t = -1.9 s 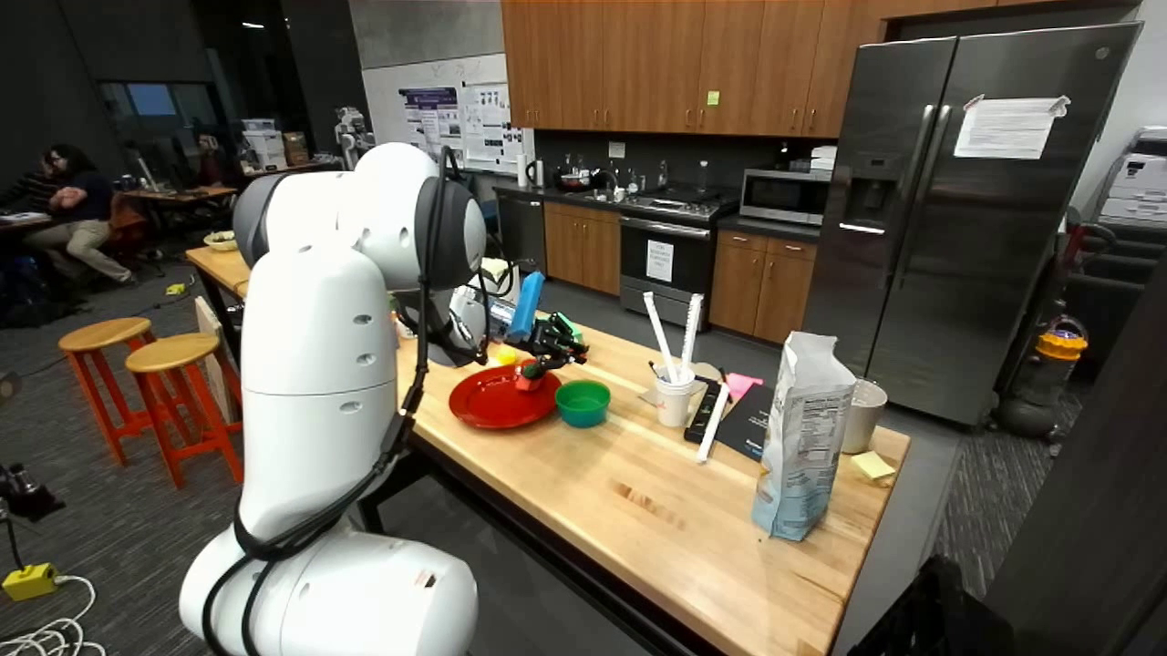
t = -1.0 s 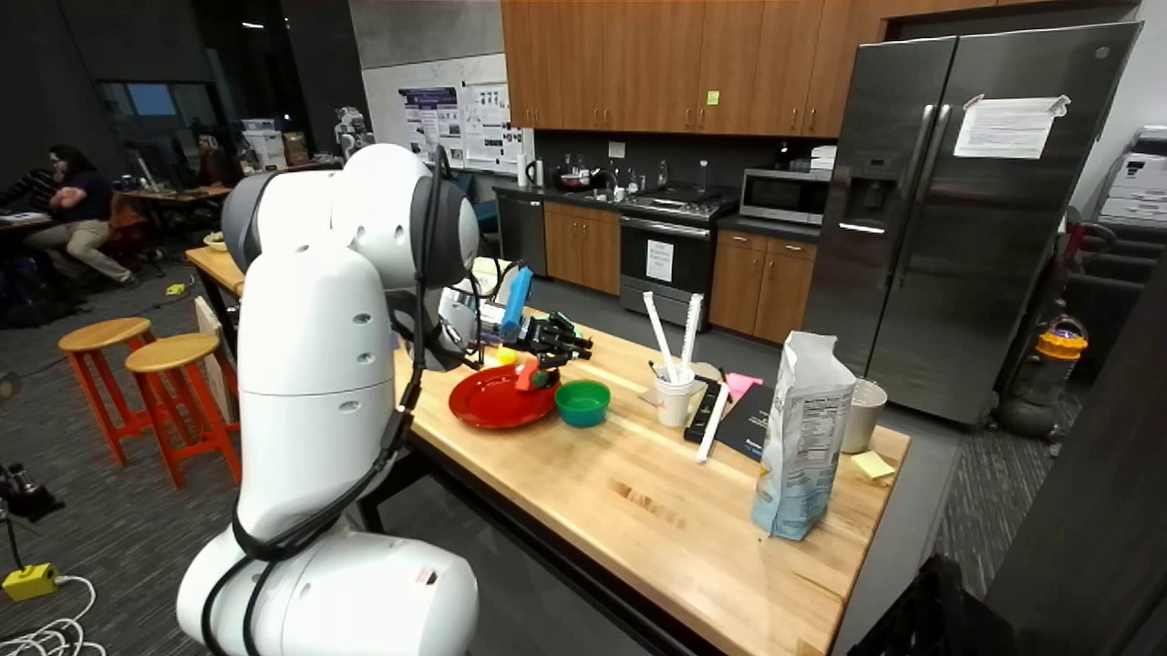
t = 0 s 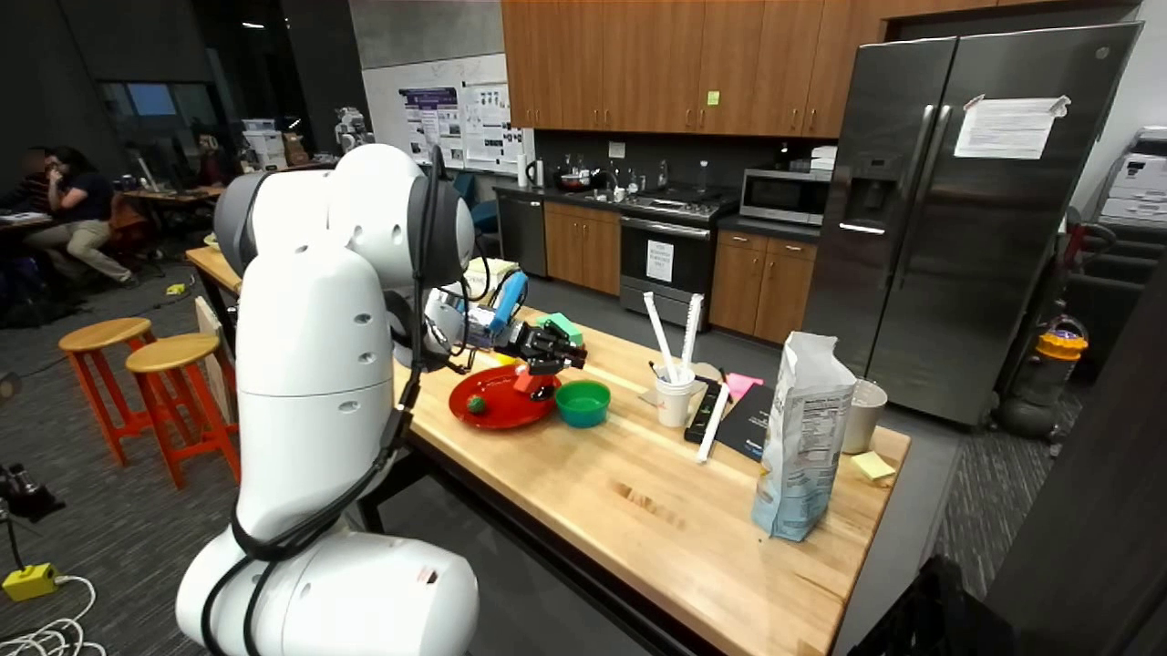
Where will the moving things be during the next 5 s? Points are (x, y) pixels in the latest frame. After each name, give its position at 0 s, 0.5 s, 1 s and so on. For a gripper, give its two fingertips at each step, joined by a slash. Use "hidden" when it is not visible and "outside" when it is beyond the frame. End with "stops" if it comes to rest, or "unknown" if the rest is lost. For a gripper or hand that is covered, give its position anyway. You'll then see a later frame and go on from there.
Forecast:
black spoon with orange block grip: (536, 384) (528, 387) (524, 384) (527, 374) (524, 377) (513, 382) (512, 380) (509, 381) (497, 391) (490, 398) (493, 402)
small green ball: (476, 405) (477, 406) (478, 406) (478, 405) (478, 406) (478, 406) (478, 406) (478, 406) (480, 408) (506, 404) hidden
gripper: (587, 354)/(585, 362) (584, 390)/(579, 398) (582, 386)/(577, 394) (588, 367)/(584, 375) (581, 372)/(578, 381) (568, 379)/(565, 387) (567, 362)/(566, 370) (567, 350)/(567, 358) (554, 369)/(554, 377) (549, 387)/(548, 394) (554, 390)/(552, 397)

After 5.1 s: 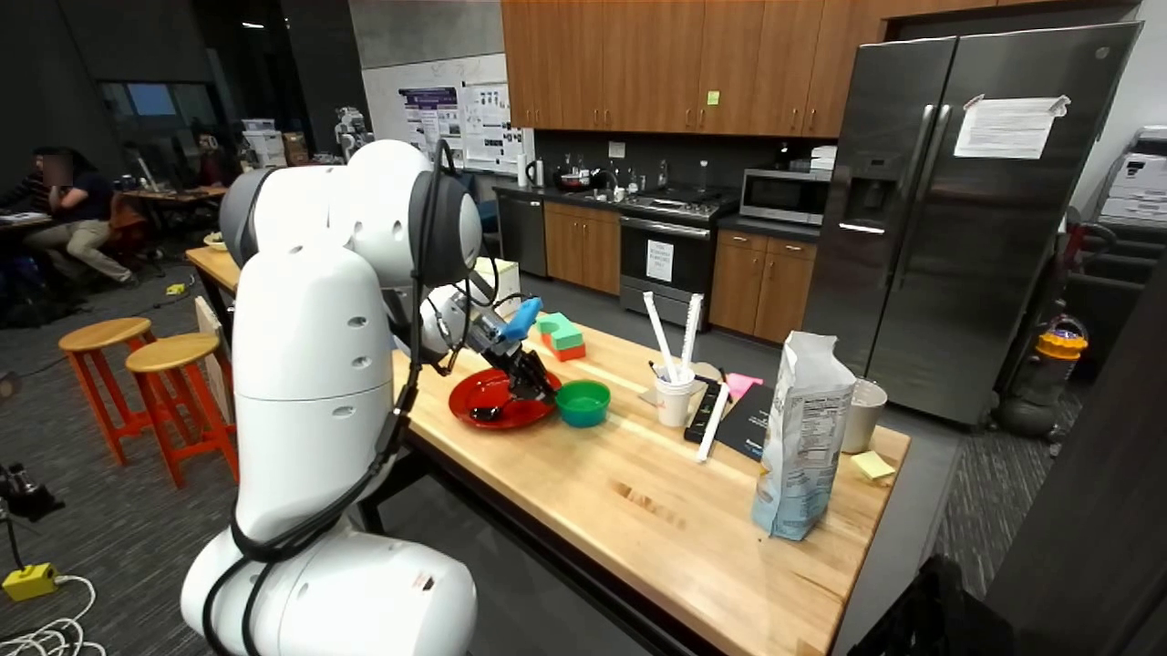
black spoon with orange block grip: (494, 403) (502, 404) (510, 404) (518, 399) (523, 393) stops
gripper: (555, 395)/(553, 402) (565, 401)/(561, 407) (570, 401)/(565, 406) (581, 404)/(577, 410) (593, 394)/(589, 400) (580, 379)/(578, 386) (586, 363)/(585, 370) (584, 366)/(582, 374) (572, 378)/(567, 385) (571, 375)/(564, 382) (566, 358)/(557, 363)

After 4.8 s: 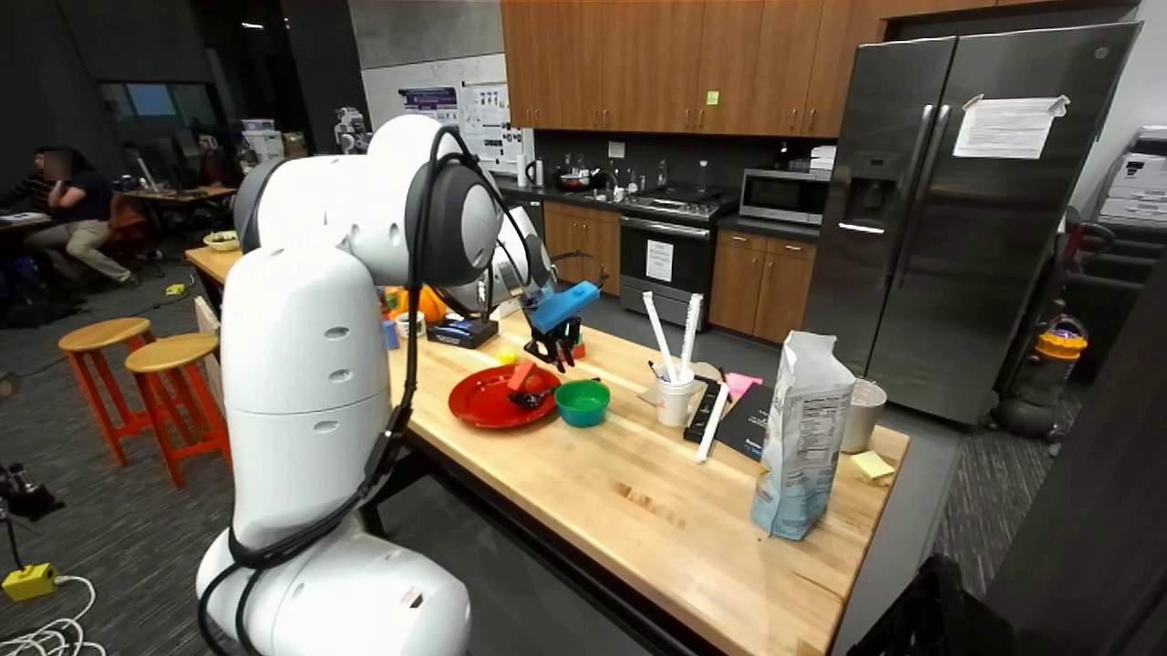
gripper: (572, 364)/(563, 370) (551, 356)/(542, 362) (521, 377)/(511, 383) (513, 390)/(502, 396) (514, 367)/(503, 375) (514, 364)/(498, 376) (486, 350)/(446, 371) (448, 365)/(397, 380) (429, 366)/(375, 382) stops

